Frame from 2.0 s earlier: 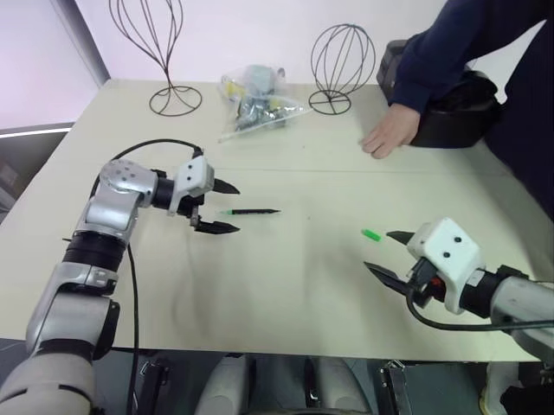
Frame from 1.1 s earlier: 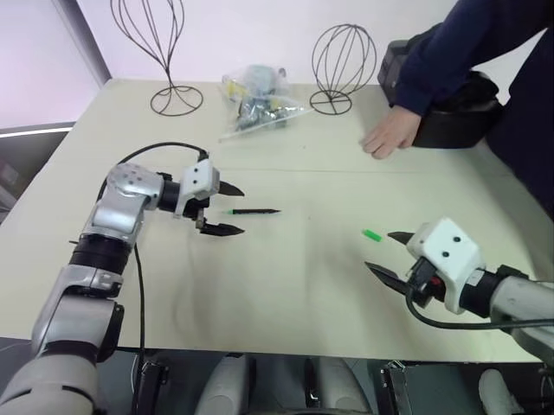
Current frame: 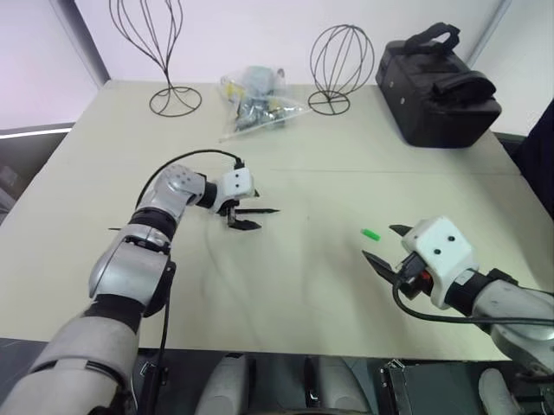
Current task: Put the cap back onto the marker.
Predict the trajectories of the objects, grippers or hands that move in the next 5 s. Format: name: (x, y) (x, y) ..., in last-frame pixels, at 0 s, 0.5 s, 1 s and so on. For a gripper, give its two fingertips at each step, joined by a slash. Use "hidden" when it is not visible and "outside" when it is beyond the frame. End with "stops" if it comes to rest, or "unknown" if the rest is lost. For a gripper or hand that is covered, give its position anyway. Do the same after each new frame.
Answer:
black marker: (251, 211) (251, 211) (247, 214) (256, 216) (260, 209) (263, 201) (261, 199) (259, 198) (259, 207) (279, 211) (287, 208)
green marker cap: (370, 234) (370, 234) (370, 234) (370, 234) (370, 234) (370, 234) (369, 234) (367, 233) (366, 231) (354, 224) (343, 223)
left gripper: (260, 195)/(261, 227) (258, 199)/(260, 225) (256, 212)/(257, 216) (266, 214)/(267, 219) (270, 207)/(270, 212) (274, 200)/(274, 205) (272, 197)/(272, 203) (271, 195)/(270, 201) (272, 205)/(271, 211) (290, 210)/(288, 216) (296, 207)/(294, 213)
right gripper: (388, 227)/(362, 250) (390, 226)/(363, 250) (392, 226)/(364, 250) (390, 228)/(364, 252) (381, 224)/(360, 246) (372, 220)/(356, 240) (369, 225)/(356, 240) (367, 228)/(359, 237) (364, 226)/(360, 233) (354, 219)/(350, 226) (343, 218)/(339, 226)

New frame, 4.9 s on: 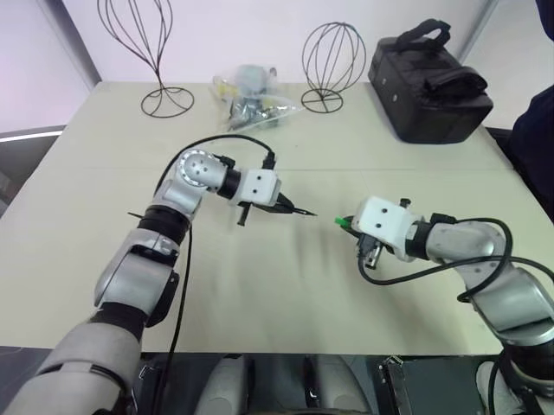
black marker: (286, 207) (291, 208) (295, 208) (298, 207) (300, 210) (300, 209) (299, 206) (298, 208) (297, 211) (301, 207) (302, 207)
green marker cap: (344, 223) (339, 222) (334, 220) (331, 217) (330, 218) (328, 216) (327, 212) (326, 214) (325, 218) (326, 213) (325, 211)
left gripper: (295, 207)/(293, 213) (299, 207)/(298, 213) (303, 207)/(302, 213) (306, 207)/(304, 213) (306, 209)/(305, 215) (306, 208)/(304, 214) (305, 205)/(304, 211) (304, 207)/(303, 213) (304, 209)/(302, 215) (307, 206)/(305, 212) (306, 205)/(305, 211)
right gripper: (344, 218)/(340, 226) (339, 217)/(335, 225) (335, 215)/(331, 223) (332, 213)/(329, 221) (331, 214)/(329, 223) (331, 212)/(328, 220) (331, 208)/(329, 216) (330, 210)/(328, 218) (328, 214)/(327, 222) (329, 210)/(327, 217) (331, 207)/(329, 218)

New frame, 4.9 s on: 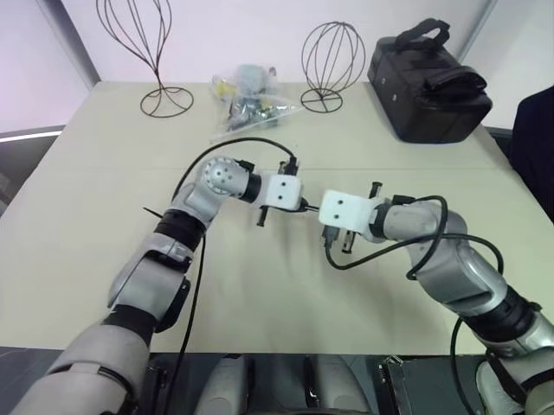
black marker: (304, 207) (294, 209) (284, 211) (266, 216) (248, 226) (230, 235) (230, 236) (230, 235) (230, 236) stops
green marker cap: (326, 211) (318, 214) (309, 216) (292, 218) (273, 223) (255, 228) (255, 229) (255, 228) (255, 229) (255, 234) (255, 236)
left gripper: (308, 205)/(306, 211) (300, 207)/(298, 213) (291, 210)/(289, 215) (274, 214)/(273, 220) (255, 223)/(255, 229) (237, 232)/(238, 238) (238, 233)/(239, 239) (238, 232)/(239, 238) (238, 233)/(239, 239) (234, 227)/(239, 249) (228, 222)/(236, 254)
right gripper: (328, 207)/(326, 215) (343, 207)/(339, 229) (357, 206)/(352, 242) (359, 206)/(346, 244) (346, 215)/(329, 253) (334, 224)/(312, 261) stops

